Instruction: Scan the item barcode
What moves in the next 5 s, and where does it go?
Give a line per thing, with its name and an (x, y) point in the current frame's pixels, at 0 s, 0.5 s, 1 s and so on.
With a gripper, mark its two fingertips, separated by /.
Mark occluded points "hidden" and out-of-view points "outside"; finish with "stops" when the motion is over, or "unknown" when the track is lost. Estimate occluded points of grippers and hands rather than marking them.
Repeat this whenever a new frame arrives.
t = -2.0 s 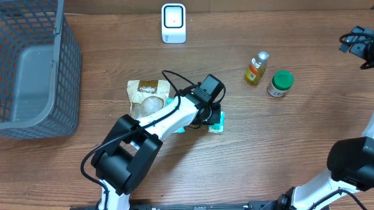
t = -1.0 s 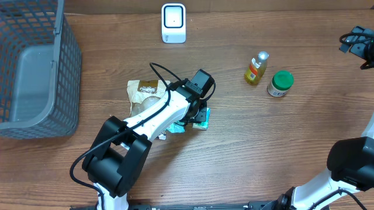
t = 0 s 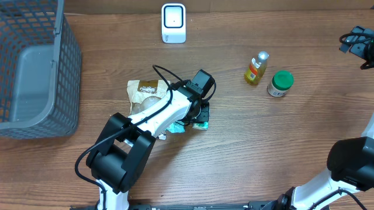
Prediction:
small teal tissue pack: (201, 119) (200, 116) (202, 116) (202, 116) (202, 116) (202, 116) (202, 116) (212, 105) (213, 101) (209, 104) (207, 107)
robot's left gripper: (194, 118)/(200, 118) (192, 114)/(198, 114) (194, 115)/(201, 114) (193, 114)/(200, 113) (194, 115)/(199, 115) (194, 116)/(198, 115) (194, 116)/(198, 116) (207, 106)/(207, 106) (209, 100)/(209, 100) (202, 102)/(202, 103) (201, 104)/(201, 104)

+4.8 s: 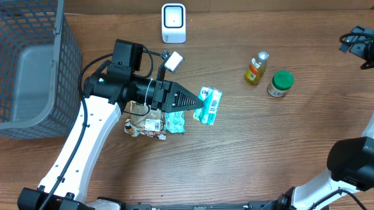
small teal tissue pack: (208, 106) (206, 110) (198, 109) (191, 50) hidden hidden hidden (151, 69) (152, 69) (153, 69) (153, 42)
robot's left gripper: (202, 103)/(201, 103) (199, 109)/(199, 109) (189, 108)/(189, 108) (178, 52)/(179, 52) (177, 10)/(179, 10) (170, 9)/(173, 9) (155, 26)/(158, 27) (139, 66)/(152, 66) (141, 73)/(153, 72) (148, 73)/(149, 73) (153, 45)/(153, 45)

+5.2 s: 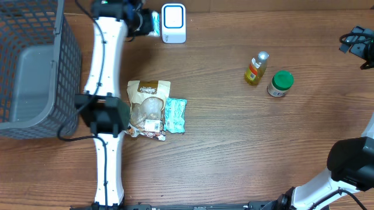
small teal tissue pack: (153, 24) (166, 13) (175, 25) (183, 44) (206, 73) (244, 102) (265, 114) (258, 117) stops
robot's left gripper: (149, 27)/(149, 27) (173, 2)/(173, 2) (161, 13)/(161, 13) (178, 40)/(179, 40) (203, 78)/(203, 78) (249, 104)/(251, 104) (262, 113)/(265, 113) (248, 116)/(269, 117) (193, 100)/(221, 108) (173, 106)/(199, 114) (170, 111)/(194, 120)

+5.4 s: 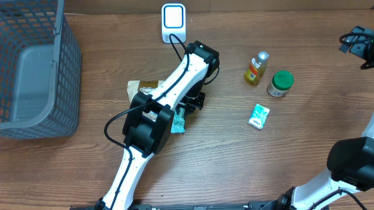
teal wipes packet: (175, 116) (176, 116) (180, 116) (180, 116) (179, 116) (179, 118) (178, 118) (178, 118) (180, 117) (186, 112) (184, 106)
robot's left gripper: (179, 114)/(182, 115) (175, 119)/(175, 119) (189, 118)/(189, 118) (204, 100)/(204, 100) (182, 110)/(183, 110) (166, 126)/(166, 126) (168, 102)/(168, 102) (166, 121)/(166, 121) (166, 132)/(166, 132) (191, 117)/(191, 117) (199, 104)/(201, 104)

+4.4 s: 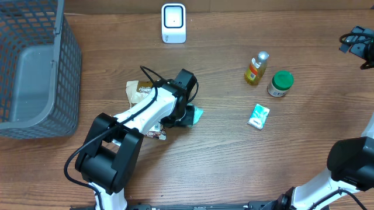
teal wipes packet: (186, 114) (184, 106) (184, 106) (184, 106) (184, 106) (184, 106) (184, 106) (182, 108) stops
robot's left gripper: (183, 124)/(183, 124) (202, 108)/(202, 108) (182, 98)/(189, 101) (183, 97)/(190, 101) (185, 101)/(191, 106) (184, 104)/(192, 109) (183, 103)/(194, 111) (182, 104)/(195, 113) (174, 107)/(188, 115) (167, 104)/(185, 113) (169, 105)/(187, 114)

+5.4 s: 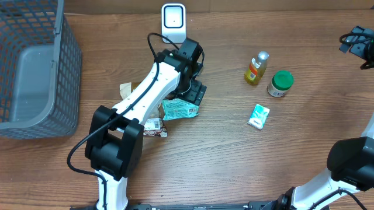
teal wipes packet: (181, 109) (181, 108) (186, 107) (195, 104) (198, 103) stops
robot's left gripper: (177, 93)/(198, 100) (155, 109)/(182, 113) (168, 112)/(191, 113) (181, 110)/(204, 113) (175, 106)/(198, 104) (179, 107)/(200, 104) (181, 108)/(198, 105) (181, 108)/(197, 104) (181, 108)/(194, 104) stops

